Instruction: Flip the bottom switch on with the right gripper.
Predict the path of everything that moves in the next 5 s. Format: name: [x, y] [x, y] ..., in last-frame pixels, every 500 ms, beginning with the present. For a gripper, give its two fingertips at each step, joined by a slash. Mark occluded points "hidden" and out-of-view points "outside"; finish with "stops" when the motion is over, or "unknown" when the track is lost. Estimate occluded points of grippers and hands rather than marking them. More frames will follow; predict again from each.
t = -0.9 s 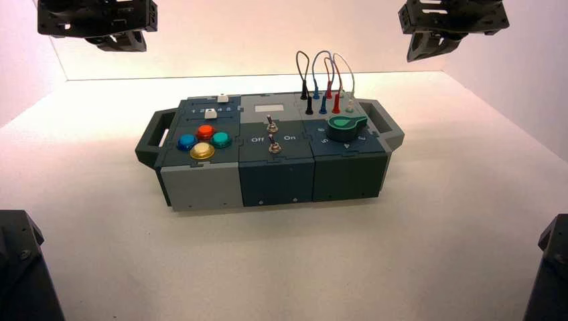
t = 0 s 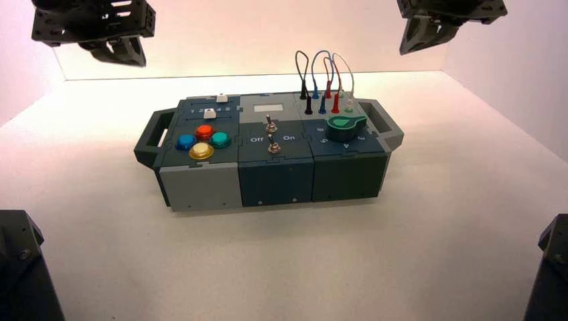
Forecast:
robot's left gripper: [138, 64]/[139, 64] [136, 93]/[137, 93] [148, 101]/[148, 101] [155, 125]/[155, 125] [166, 127]/[166, 127] [169, 122]/[169, 122] stops
robot's right gripper: [404, 47]/[404, 47] [357, 55]/[357, 55] [323, 60]/[324, 60] [298, 70]/[298, 70] [271, 111]/[271, 111] [239, 129]/[239, 129] [243, 135]/[243, 135] [250, 134]/[250, 134] [262, 138]/[262, 138] [271, 145]/[271, 145] [271, 138]/[271, 138]

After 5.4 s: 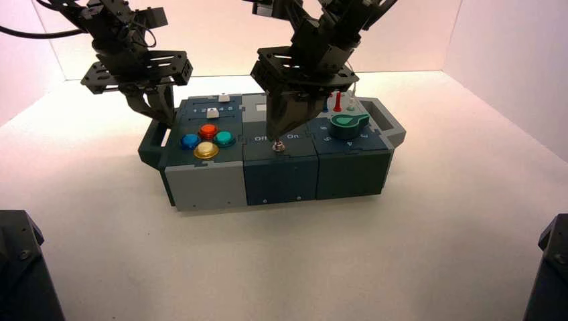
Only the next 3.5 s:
robot's left gripper: [171, 121]/[171, 121] [171, 122]/[171, 122] [171, 122]/[171, 122] [171, 121]/[171, 121] [170, 115]/[170, 115] [169, 88]/[169, 88] [165, 75]/[165, 75] [154, 59]/[154, 59]
robot's right gripper: [273, 137]/[273, 137] [308, 117]/[309, 117] [307, 117]/[307, 117] [301, 81]/[302, 81] [328, 54]/[329, 54] [357, 51]/[357, 51] [391, 47]/[391, 47] [395, 52]/[395, 52]

